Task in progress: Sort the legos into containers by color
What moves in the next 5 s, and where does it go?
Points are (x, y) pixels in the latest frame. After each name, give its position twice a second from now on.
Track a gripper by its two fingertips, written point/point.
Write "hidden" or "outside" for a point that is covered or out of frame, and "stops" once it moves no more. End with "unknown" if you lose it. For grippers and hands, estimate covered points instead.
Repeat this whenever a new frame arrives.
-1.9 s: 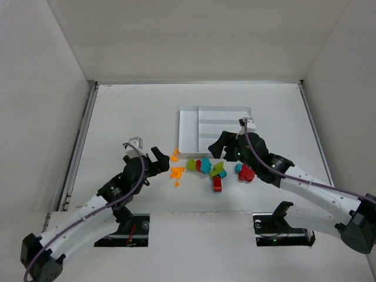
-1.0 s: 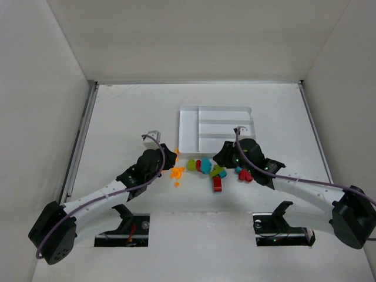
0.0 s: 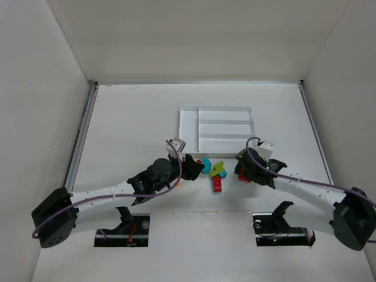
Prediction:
red rounded flower lego: (250, 175) hidden hidden hidden (226, 164) (223, 164) (221, 163) (203, 147) (197, 149) (195, 149) (193, 143)
red rectangular lego: (242, 173) (240, 171) (238, 169) hidden (219, 160) (216, 159) hidden (196, 149) (189, 150) (187, 150) (182, 149)
small teal square lego: (239, 169) hidden hidden (230, 157) (218, 155) hidden hidden hidden hidden hidden hidden
robot's left gripper: (194, 160)/(204, 164) (190, 155)/(200, 158) (188, 153)/(200, 156) (195, 155)/(207, 157) (203, 154)/(214, 155) (206, 156)/(216, 155) (209, 154)/(214, 153) (192, 144)/(196, 142) (185, 145)/(188, 142) (183, 146)/(185, 143) (181, 146)/(182, 143)
robot's right gripper: (240, 169)/(257, 175) (236, 173)/(251, 176) (235, 169)/(249, 172) (234, 163)/(248, 166) (219, 165)/(232, 165) (210, 164)/(223, 163) (209, 163)/(222, 163) (208, 152)/(222, 151) (197, 142)/(203, 142) (191, 144)/(194, 145) (192, 144)/(193, 144)

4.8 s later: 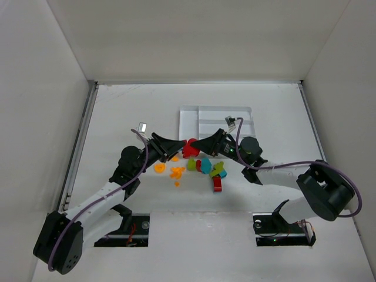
red rounded flower lego: (193, 147) (192, 137) (191, 128) (188, 123) stops
red rectangular lego: (186, 149) (178, 148) (171, 149) (170, 151) (174, 150) (179, 148) (181, 147) (183, 145) (184, 145) (186, 145) (192, 138)
robot's left gripper: (183, 145)/(184, 142) (171, 144)/(173, 141) (167, 146)/(169, 143) (165, 148)/(168, 145) (168, 146)/(172, 142) (176, 144)/(178, 141) (178, 142)/(180, 138) (180, 142)/(182, 138) (178, 141)/(180, 137) (178, 141)/(179, 138) (168, 141)/(171, 138)
robot's right gripper: (191, 144)/(192, 144) (197, 140)/(198, 141) (187, 117)/(192, 119) (188, 119)/(197, 121) (194, 128)/(203, 130) (182, 146)/(187, 149) (180, 149)/(182, 151) (179, 147)/(180, 149) (180, 147)/(181, 149) (181, 147)/(182, 149) (191, 141)/(193, 143)

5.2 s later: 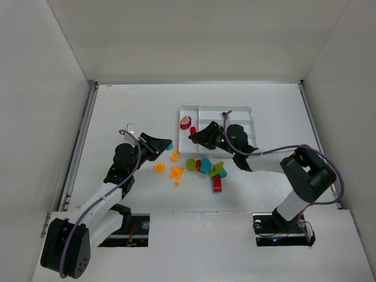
small teal square lego: (170, 146) (166, 149) (168, 149) hidden hidden hidden (207, 146) stops
red curved lego: (217, 184) (217, 184) (217, 184) (217, 184) (217, 184) (217, 184) (217, 184) (217, 184) hidden hidden (215, 158)
long teal lego: (217, 186) (217, 186) (217, 186) (217, 186) (217, 186) (217, 186) (217, 186) (217, 186) hidden hidden (209, 159)
robot's left gripper: (167, 143)/(170, 140) (164, 146)/(168, 143) (163, 147)/(168, 144) (188, 144)/(194, 144) (205, 138)/(212, 139) (203, 139)/(214, 140) (206, 134)/(212, 134) (189, 147)/(193, 147) (182, 153)/(187, 153) (180, 155)/(187, 155) (184, 153)/(191, 152)
robot's right gripper: (189, 137)/(192, 139) (182, 132)/(189, 133) (183, 135)/(195, 136) (220, 126)/(222, 127) (232, 134)/(240, 138) (231, 133)/(240, 136) (233, 134)/(236, 136) (213, 165)/(225, 165) (214, 185)/(225, 183) (216, 183)/(222, 182) (213, 159)/(218, 160)

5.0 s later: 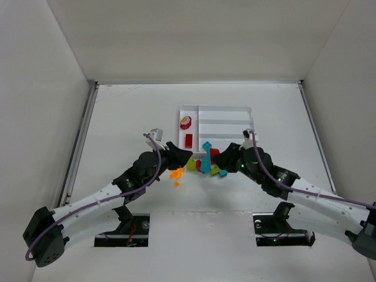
red curved lego: (214, 156) (202, 141) (196, 137) (195, 136) (197, 137) (198, 137) (194, 138) (193, 138) stops
long teal lego: (209, 157) (197, 141) (191, 137) (189, 136) (192, 137) (193, 137) (189, 138) (187, 138) stops
robot's left gripper: (184, 152)/(191, 151) (185, 143)/(191, 140) (187, 138)/(192, 134) (187, 135)/(190, 133) (184, 139)/(186, 137) (179, 138)/(183, 135) (185, 139)/(189, 136) (186, 136)/(188, 134) stops
robot's right gripper: (212, 157)/(217, 158) (200, 139)/(202, 141) (196, 136)/(197, 138) (194, 136)/(194, 139) (195, 139)/(196, 142) (197, 136)/(198, 139) (192, 139)/(193, 142) stops

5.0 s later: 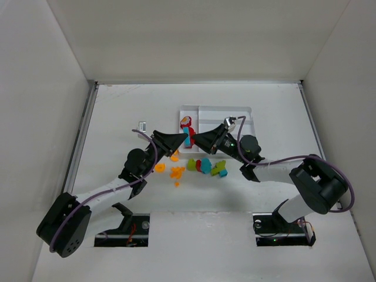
red curved lego: (192, 137) (192, 137) (192, 137) (197, 134) (193, 133) (190, 132) hidden (183, 132) stops
long teal lego: (186, 137) (186, 137) (186, 137) (180, 136) (176, 139) (175, 144) (196, 146) (219, 148) (221, 144) (222, 142) hidden
robot's left gripper: (185, 136)/(187, 134) (186, 136)/(189, 134) (186, 136)/(188, 134) (178, 136)/(179, 133) (176, 138)/(178, 136) (170, 144)/(174, 142) (178, 146)/(183, 144) (215, 147)/(222, 148) (218, 145)/(224, 146) (217, 142)/(222, 146) (213, 140)/(223, 147)
robot's right gripper: (192, 137)/(191, 140) (191, 137)/(191, 140) (192, 136)/(192, 139) (200, 132)/(199, 135) (192, 131)/(195, 134) (187, 128)/(193, 131) (198, 125)/(203, 127) (234, 132)/(238, 134) (239, 132)/(244, 135) stops

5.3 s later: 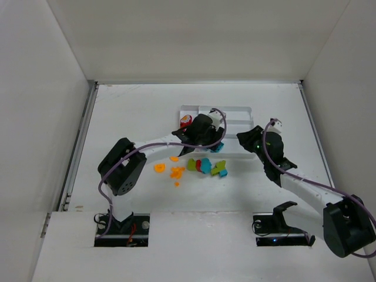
lime green stepped lego: (218, 168) (218, 168) (218, 168) (218, 167) (218, 165) (215, 157) (208, 150) (206, 147) (204, 144) (201, 141) (185, 129)
small teal lego block: (223, 173) (223, 173) (223, 173) hidden hidden hidden hidden hidden hidden (204, 151) (206, 153)
robot's left gripper: (212, 138)/(220, 143) (199, 145)/(203, 146) (187, 153)/(193, 154) (186, 157)/(193, 157) (186, 157)/(194, 157) (197, 161)/(206, 162) (197, 153)/(206, 153) (199, 148)/(206, 147) (199, 149)/(205, 147) (195, 146)/(199, 145) (180, 137)/(184, 135)
robot's right gripper: (238, 134)/(240, 135) (221, 162)/(232, 163) (218, 174)/(231, 172) (219, 173)/(228, 171) (221, 170)/(228, 169) (218, 163)/(225, 162) (209, 156)/(216, 154) (205, 155)/(211, 153) (205, 152)/(212, 151) (202, 152)/(208, 151) (212, 147)/(218, 146)

